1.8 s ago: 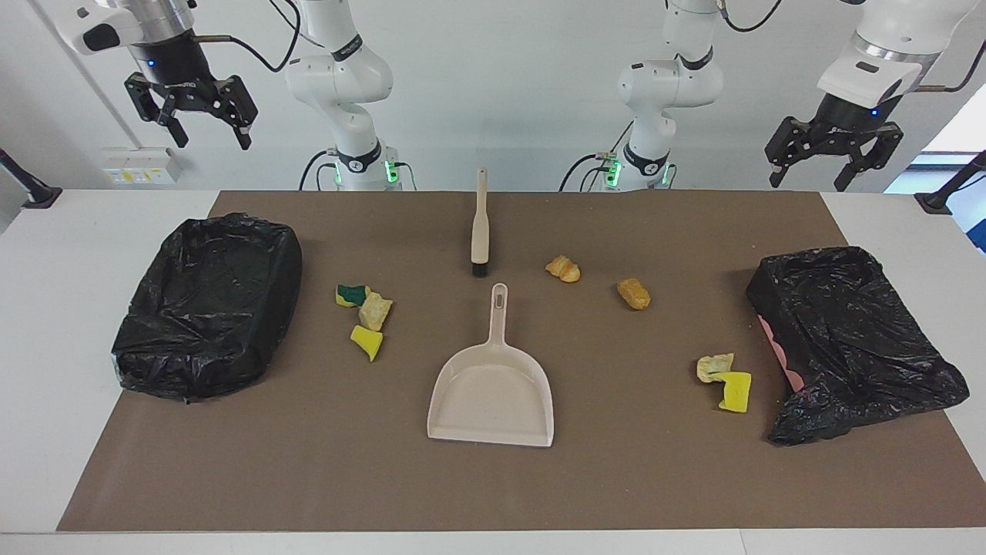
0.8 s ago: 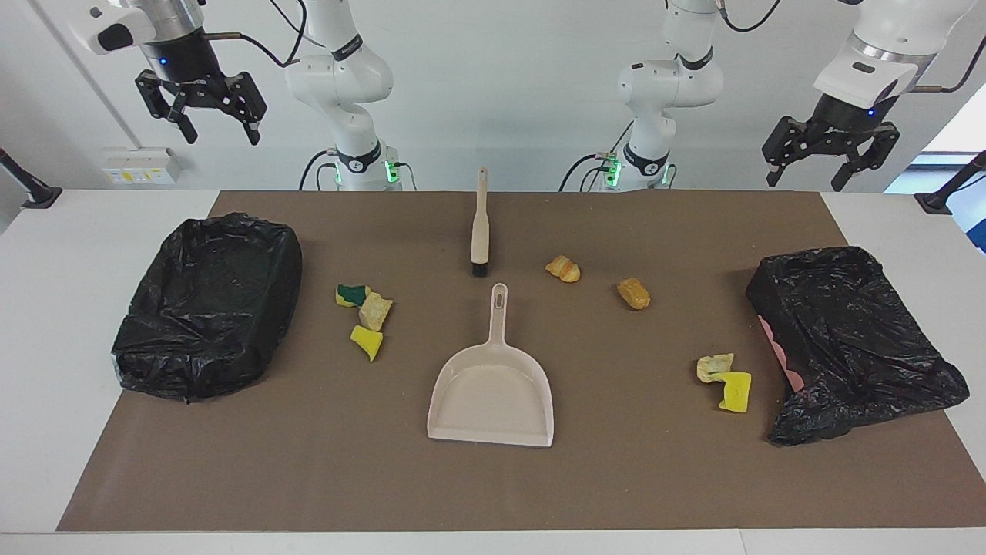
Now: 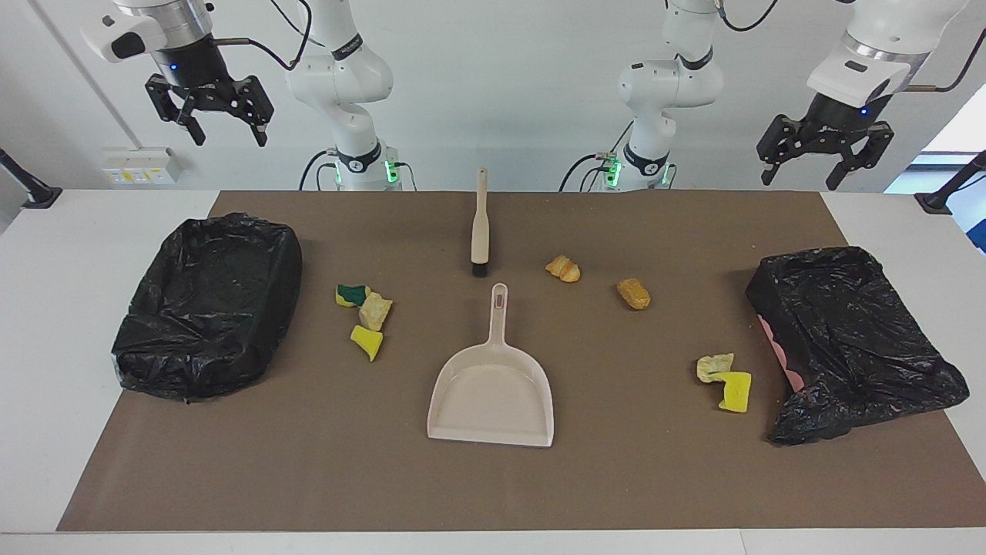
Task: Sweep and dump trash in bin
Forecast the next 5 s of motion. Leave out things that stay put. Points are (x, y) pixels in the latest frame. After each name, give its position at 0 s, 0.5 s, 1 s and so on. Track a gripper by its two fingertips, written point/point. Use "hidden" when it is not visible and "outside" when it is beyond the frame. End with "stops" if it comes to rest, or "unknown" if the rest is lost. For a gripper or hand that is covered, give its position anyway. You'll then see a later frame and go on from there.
beige hand brush: (481, 230) (481, 230) (481, 230) (481, 230) (481, 230) (481, 230) (483, 229) (499, 229) (552, 243) (664, 292) (718, 317)
robot's left gripper: (743, 178)/(803, 184) (657, 181)/(711, 190) (566, 193)/(615, 200) (502, 189)/(544, 195) (466, 188)/(502, 191) (471, 196)/(501, 198) (480, 201)/(494, 202) (503, 198)/(513, 198) (570, 217)/(581, 216) (671, 259)/(684, 258) (741, 292)/(756, 291)
robot's right gripper: (202, 140)/(259, 141) (202, 140)/(259, 141) (207, 158)/(263, 159) (215, 167)/(270, 168) (223, 203)/(277, 204) (278, 236)/(332, 237) (338, 270)/(389, 275) (374, 301)/(424, 306) (390, 306)/(439, 310) (438, 311)/(484, 310) (475, 325)/(518, 321)

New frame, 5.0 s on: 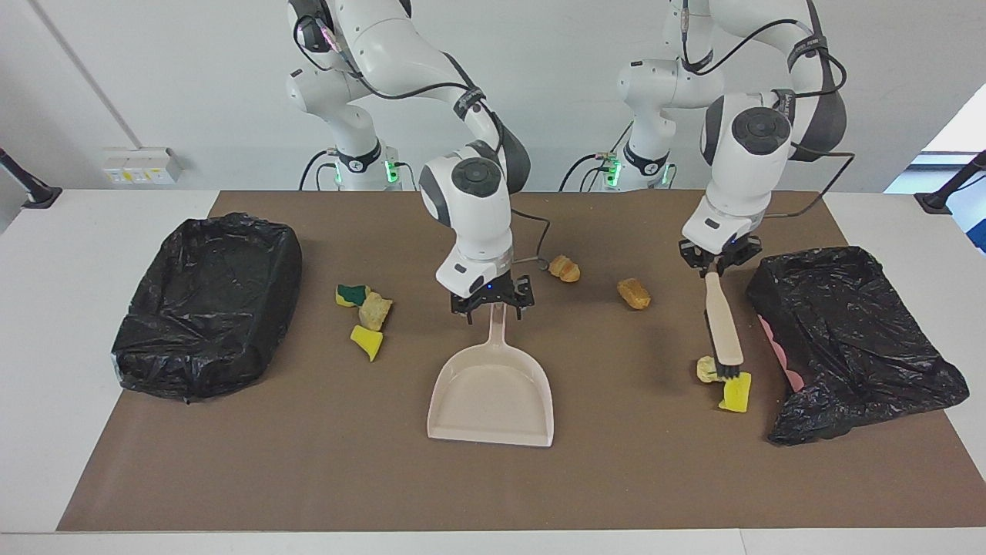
beige hand brush: (719, 318) (771, 348) (758, 353) (689, 332) (629, 304) (620, 275) (649, 266) (659, 272) (623, 273) (556, 258) (529, 257)
beige dustpan: (491, 385) (491, 385) (491, 385) (495, 371) (493, 331) (490, 289) (492, 278) (497, 279) stops
small toy croissant: (564, 270) (564, 270) (564, 270) (564, 270) (564, 270) (564, 270) (564, 270) (564, 270) (561, 269) (532, 262) (505, 258)
brown toy bread roll: (633, 293) (633, 293) (633, 293) (633, 293) (634, 293) (636, 294) (638, 299) (638, 302) (610, 297) (531, 284) (492, 281)
pale-bottomed toy croissant: (713, 367) (713, 367) (713, 367) (650, 352) (590, 330) (574, 321) stops
yellow and green sponge piece: (735, 390) (735, 390) (735, 390) (670, 372) (610, 344) (598, 335) (602, 338) (602, 338) (602, 331) (601, 317) (599, 315)
robot's left gripper: (745, 295)/(760, 294) (757, 310)/(772, 310) (739, 306)/(753, 306) (680, 291)/(693, 293) (624, 264)/(636, 266) (610, 225)/(622, 224) (636, 228)/(647, 225) (640, 244)/(651, 241) (604, 239)/(615, 237) (540, 222)/(551, 222) (520, 226)/(531, 227)
robot's right gripper: (474, 324)/(517, 320) (473, 314)/(514, 311) (484, 320)/(501, 318) (457, 324)/(472, 318) (429, 285)/(439, 273) (417, 275)/(421, 263) (429, 266)/(431, 254) (438, 273)/(440, 262) stops

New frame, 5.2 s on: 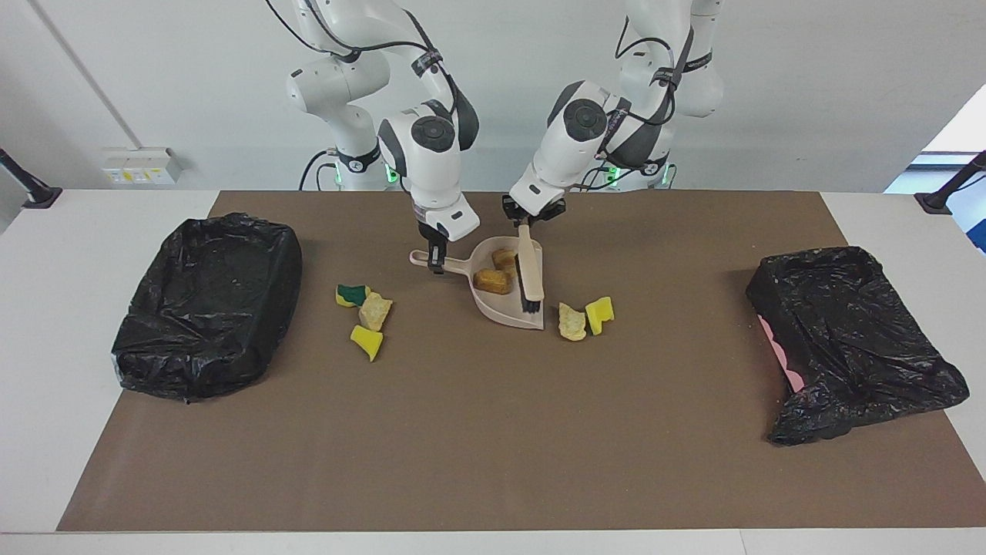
beige hand brush: (528, 261) (596, 284) (640, 315) (577, 296) (563, 286) (587, 274) (589, 270) (573, 264) (539, 240) (517, 219) (515, 218)
beige dustpan: (501, 279) (511, 281) (512, 281) (512, 281) (512, 281) (512, 281) (495, 276) (468, 263) (381, 232) (251, 211) (196, 229)
small toy croissant: (504, 259) (518, 262) (519, 262) (519, 262) (519, 262) (519, 262) (504, 257) (480, 245) (399, 215) (277, 197) (227, 215)
brown toy bread roll: (491, 282) (500, 281) (501, 281) (500, 280) (499, 279) (499, 278) (485, 274) (460, 263) (372, 229) (243, 206) (194, 223)
pale-bottomed toy croissant: (572, 322) (572, 322) (570, 322) (545, 320) (523, 308) (518, 306) (503, 302) (478, 291) (384, 260) (249, 238) (198, 257)
yellow and green sponge piece: (599, 315) (599, 315) (597, 314) (550, 300) (532, 283) (537, 265) (523, 255) (500, 243) (420, 212) (302, 195) (252, 215)
robot's left gripper: (544, 232)/(555, 232) (618, 263)/(630, 262) (632, 278)/(644, 279) (579, 257)/(589, 261) (570, 241)/(581, 244) (576, 235)/(587, 233) (566, 237)/(577, 235) (537, 218)/(547, 217) (514, 191)/(524, 191) (506, 189)/(515, 188) (499, 193)/(517, 192)
robot's right gripper: (441, 270)/(444, 259) (448, 263)/(452, 253) (448, 264)/(452, 253) (448, 264)/(452, 253) (448, 264)/(452, 253) (448, 264)/(452, 253) (425, 259)/(429, 247) (367, 226)/(372, 214) (244, 177)/(254, 166) (132, 182)/(144, 171) (93, 196)/(105, 186)

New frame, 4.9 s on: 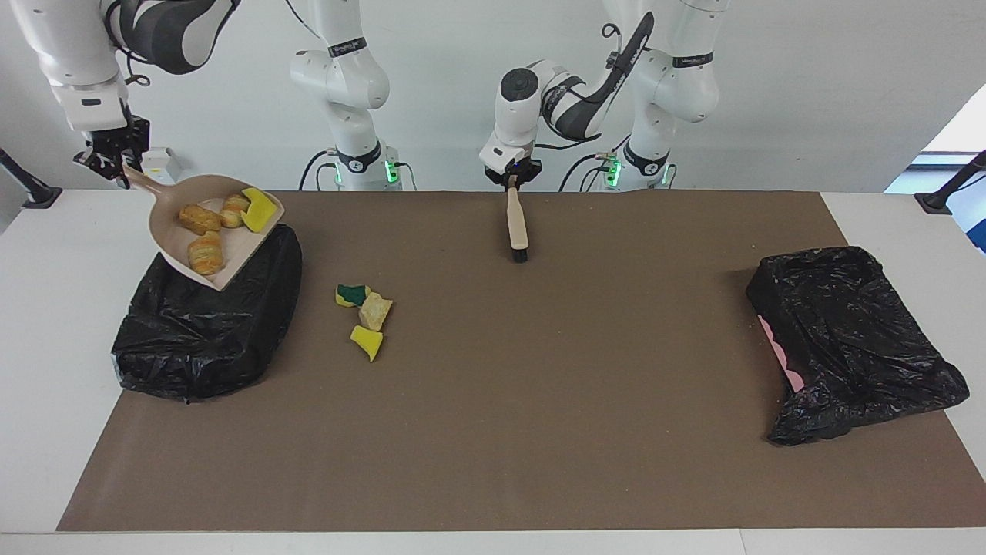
beige dustpan: (206, 225) (168, 239) (172, 240) (167, 234) (188, 224) (264, 258) (358, 306) (443, 348) (508, 375) (519, 381) (519, 381)
small toy croissant: (234, 211) (210, 227) (228, 232) (231, 239) stops
brown toy bread roll: (200, 219) (181, 237) (217, 252) (255, 256) stops
pale-bottomed toy croissant: (205, 253) (184, 271) (225, 285) (246, 293) stops
yellow and green sponge piece: (259, 210) (235, 229) (248, 241) stops
robot's left gripper: (503, 192)/(515, 191) (503, 212)/(541, 213) (541, 244)/(587, 245) (627, 229)/(679, 233) (705, 173)/(763, 176) (741, 152)/(799, 156) (748, 153)/(807, 158) (760, 146)/(819, 152) stops
robot's right gripper: (100, 193)/(112, 183) (82, 198)/(92, 186) (83, 205)/(90, 192) (80, 192)/(86, 178) (125, 162)/(137, 152) (226, 194)/(244, 189) (371, 247)/(388, 245) (451, 282)/(467, 282) (503, 308)/(518, 308) (505, 313)/(524, 312) (485, 297)/(530, 297)

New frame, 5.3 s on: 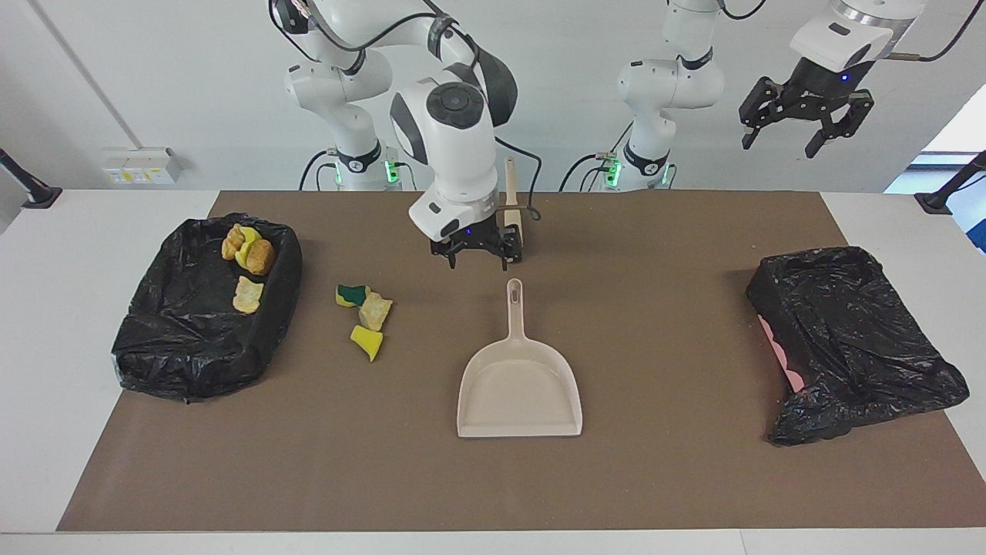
beige hand brush: (513, 216) (513, 216) (513, 216) (513, 216) (513, 216) (513, 216) (513, 216) (502, 214) (457, 212) (415, 227) (342, 291)
beige dustpan: (519, 381) (519, 381) (519, 381) (519, 381) (519, 381) (519, 381) (519, 381) (518, 381) (517, 377) (524, 355) (515, 340)
robot's left gripper: (751, 143)/(811, 151) (737, 161)/(797, 170) (675, 212)/(733, 223) (601, 258)/(653, 268) (530, 300)/(576, 305) (501, 318)/(544, 322) (501, 319)/(539, 323) (509, 322)/(530, 324) (517, 314)/(532, 316) (540, 288)/(554, 293) (551, 286)/(562, 294)
robot's right gripper: (456, 267)/(504, 270) (467, 203)/(512, 204) (483, 167)/(524, 168) (499, 178)/(534, 180) (493, 178)/(527, 180) (500, 181)/(524, 182) (507, 184)/(517, 184) (493, 178)/(503, 179) (450, 170)/(460, 172) (377, 204)/(389, 207) (332, 248)/(343, 250)

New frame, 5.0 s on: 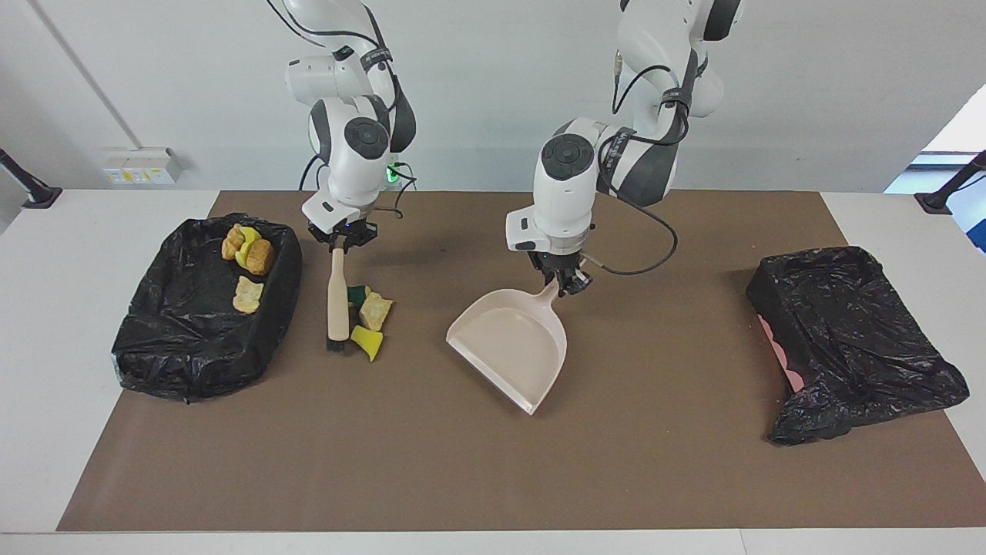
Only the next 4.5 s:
beige hand brush: (337, 294) (354, 302) (381, 305) (444, 298) (452, 282) (402, 272) (429, 280) (454, 270) (432, 236) (421, 206)
beige dustpan: (515, 339) (513, 318) (509, 305) (499, 293) (499, 293) (499, 293) (499, 293) (499, 293) (509, 297) (548, 301)
yellow and green sponge piece: (351, 294) (355, 294) (376, 294) (426, 284) (437, 283) (433, 301) (463, 293) (490, 288) (496, 294) (533, 297)
pale-bottomed toy croissant: (374, 311) (378, 311) (403, 308) (460, 301) (479, 294) (471, 295) (495, 298) (515, 301) (525, 305) (564, 309)
yellow sponge piece: (367, 341) (380, 342) (409, 339) (478, 332) (496, 328) (498, 328) (498, 328) (498, 328) (507, 333) (544, 339)
robot's left gripper: (551, 285)/(562, 294) (555, 270)/(563, 280) (554, 264)/(560, 274) (550, 263)/(555, 273) (550, 263)/(555, 273) (550, 263)/(555, 273) (550, 263)/(555, 273) (549, 263)/(555, 273) (554, 267)/(559, 277) (600, 275)/(607, 286)
robot's right gripper: (332, 249)/(343, 251) (346, 262)/(357, 261) (384, 266)/(395, 265) (429, 260)/(440, 257) (426, 226)/(436, 222) (348, 227)/(359, 225) (414, 246)/(424, 243) (446, 231)/(456, 227) (420, 193)/(431, 192) (409, 150)/(420, 150)

